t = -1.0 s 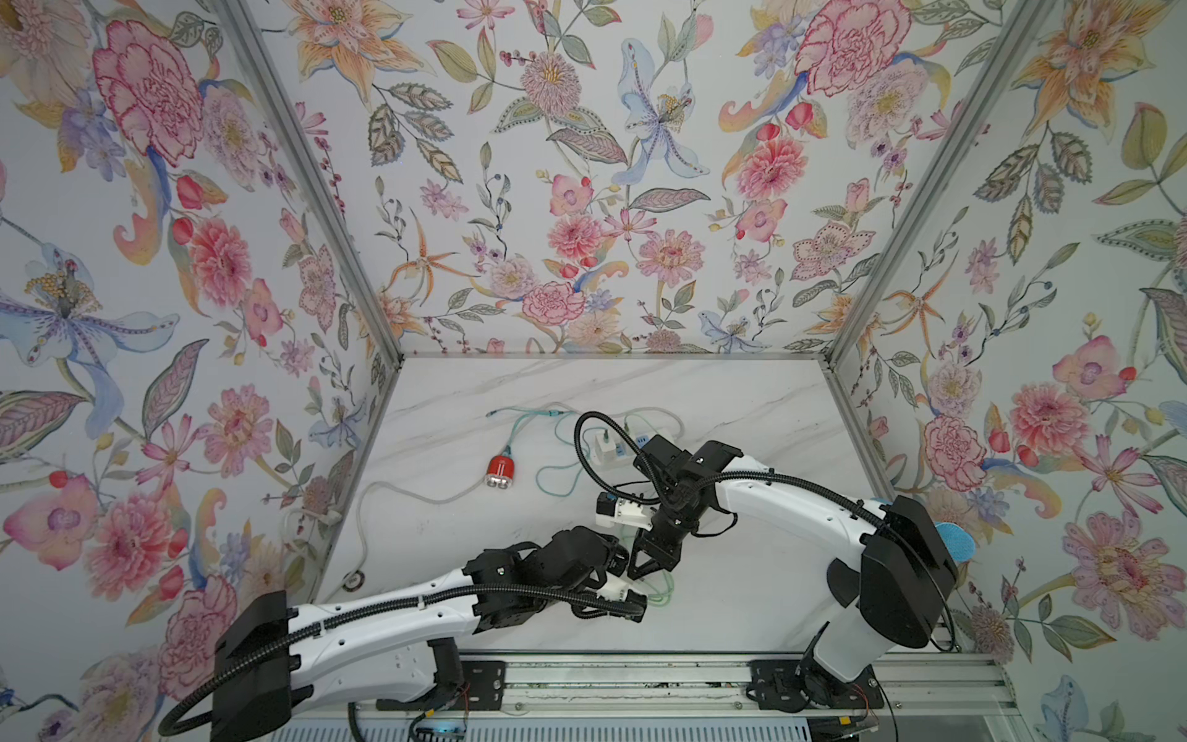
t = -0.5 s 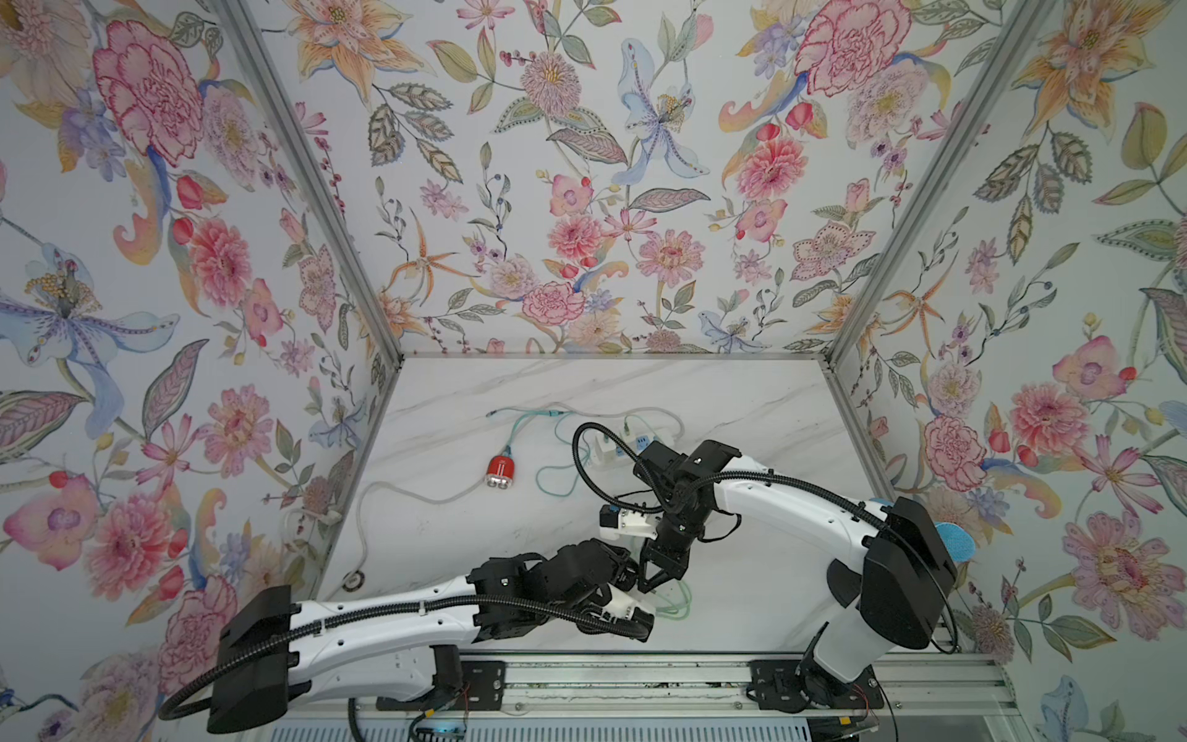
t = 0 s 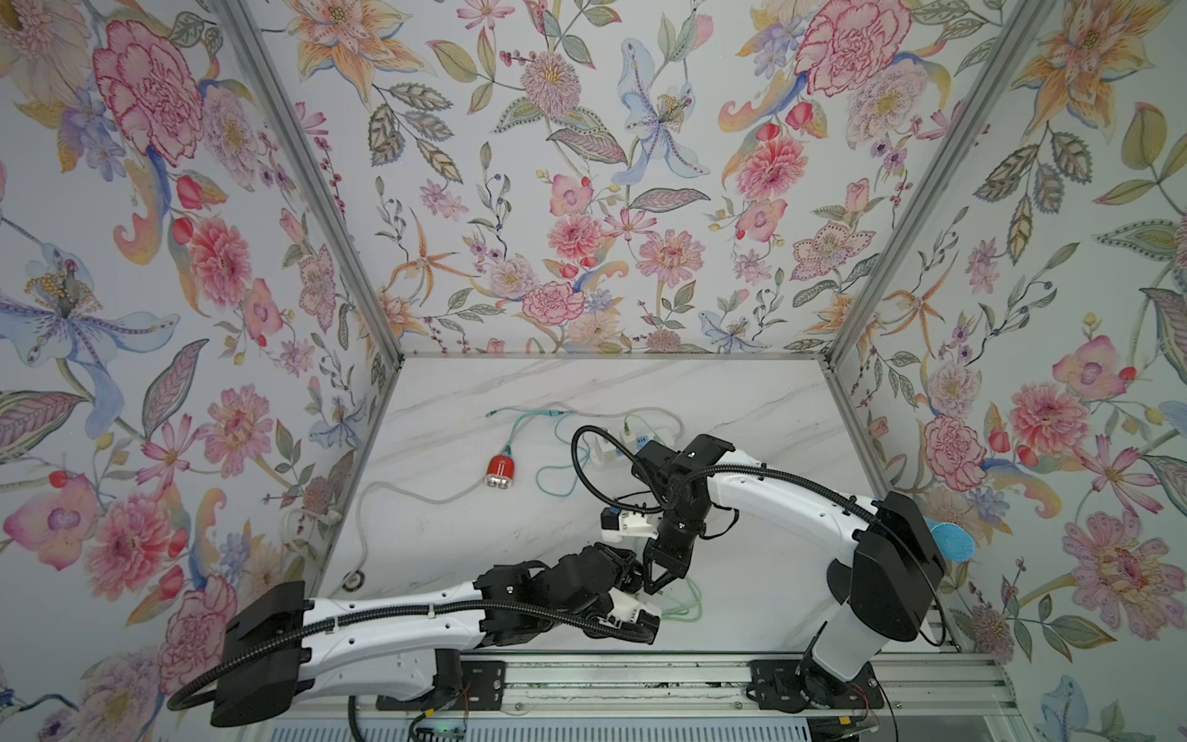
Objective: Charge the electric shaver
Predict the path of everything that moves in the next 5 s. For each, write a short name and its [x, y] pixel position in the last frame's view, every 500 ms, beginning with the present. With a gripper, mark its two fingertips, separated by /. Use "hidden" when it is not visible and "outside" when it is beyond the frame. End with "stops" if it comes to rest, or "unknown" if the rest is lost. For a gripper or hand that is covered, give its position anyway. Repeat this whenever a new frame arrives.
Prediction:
black electric shaver: [625, 568] [629, 564] [631, 560] [629, 558] [629, 562] [632, 564] [632, 537] [632, 515] [632, 514] stops
light green charging cable: [675, 590] [679, 586] [681, 582] [681, 577] [685, 572] [682, 560] [672, 527] [664, 501] stops
robot's left gripper: [635, 560]/[628, 590] [639, 556]/[633, 587] [638, 553]/[634, 584] [635, 551]/[633, 583] [634, 550]/[638, 583] [629, 560]/[637, 593] [618, 522]/[638, 547] [624, 504]/[647, 526] stops
robot's right gripper: [647, 590]/[648, 588] [652, 583]/[653, 581] [653, 575]/[653, 573] [651, 571]/[651, 569] [654, 565]/[655, 563] [657, 513]/[662, 503] [658, 493]/[669, 484] [656, 513]/[668, 509] [656, 492]/[667, 490] [657, 487]/[664, 485] [650, 479]/[658, 477]

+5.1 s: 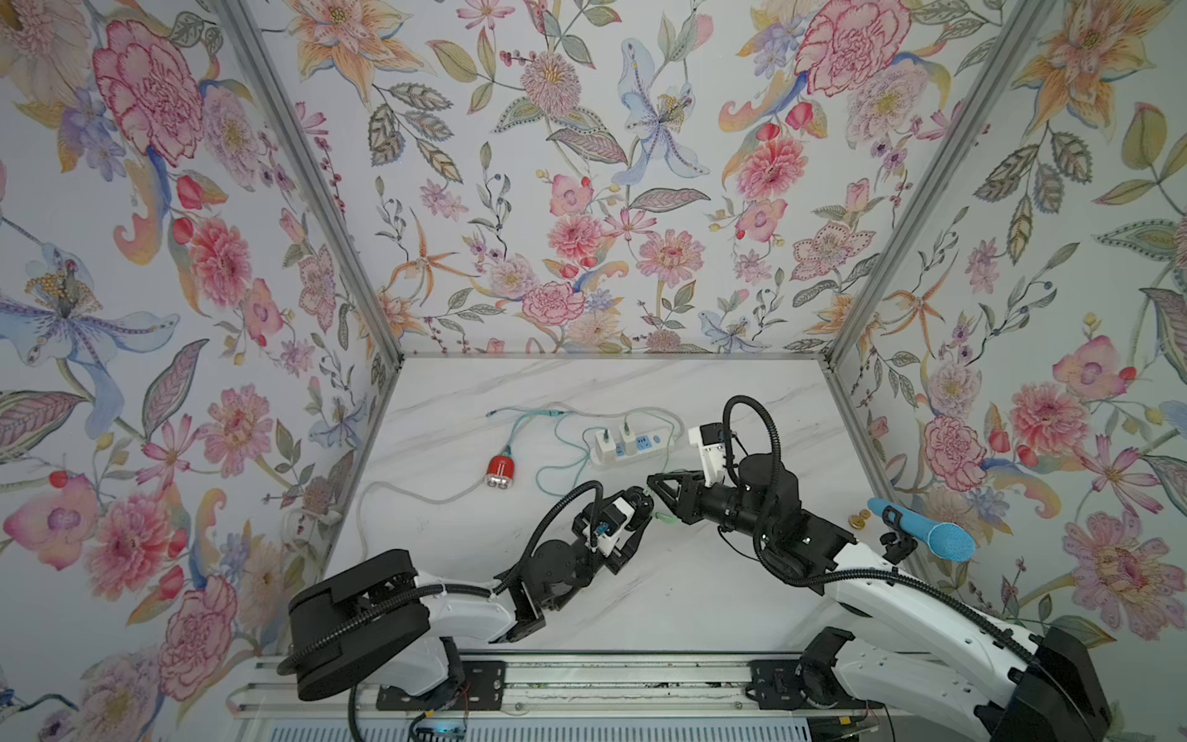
black electric shaver: [632, 505] [632, 505] [631, 505] [628, 508] [625, 508] [622, 504] hidden hidden hidden [597, 531] [597, 531]
robot's left gripper: [627, 497]/[651, 518] [625, 497]/[649, 517] [623, 497]/[647, 517] [620, 500]/[644, 520] [620, 500]/[644, 521] [615, 496]/[640, 515] [597, 499]/[622, 514] [588, 525]/[612, 539] [575, 520]/[616, 542] [470, 453]/[522, 448] [412, 475]/[461, 462]
robot's right gripper: [648, 479]/[655, 478] [648, 481]/[650, 481] [645, 481]/[646, 481] [642, 486]/[643, 486] [642, 496]/[647, 495] [655, 518]/[666, 515] [701, 491]/[714, 491] [702, 490]/[716, 492] [704, 488]/[729, 490] [766, 461]/[811, 470] [774, 467]/[821, 476]

